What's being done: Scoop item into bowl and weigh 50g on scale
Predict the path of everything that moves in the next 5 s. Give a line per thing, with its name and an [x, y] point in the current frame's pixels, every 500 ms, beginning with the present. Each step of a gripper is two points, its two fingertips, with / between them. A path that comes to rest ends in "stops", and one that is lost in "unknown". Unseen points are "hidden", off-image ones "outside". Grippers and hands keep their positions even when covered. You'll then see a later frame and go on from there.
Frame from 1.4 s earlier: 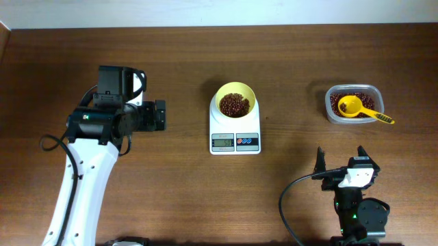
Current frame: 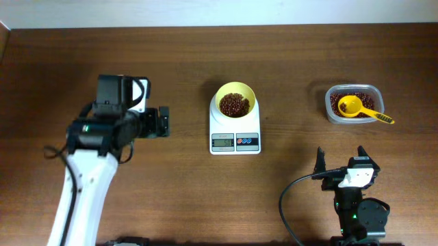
robot's left gripper: [131, 118]/[168, 118] [112, 117]/[153, 116] [116, 133]/[154, 131] [114, 143]/[151, 139] [108, 153]/[145, 148] [115, 151]/[152, 148] stops

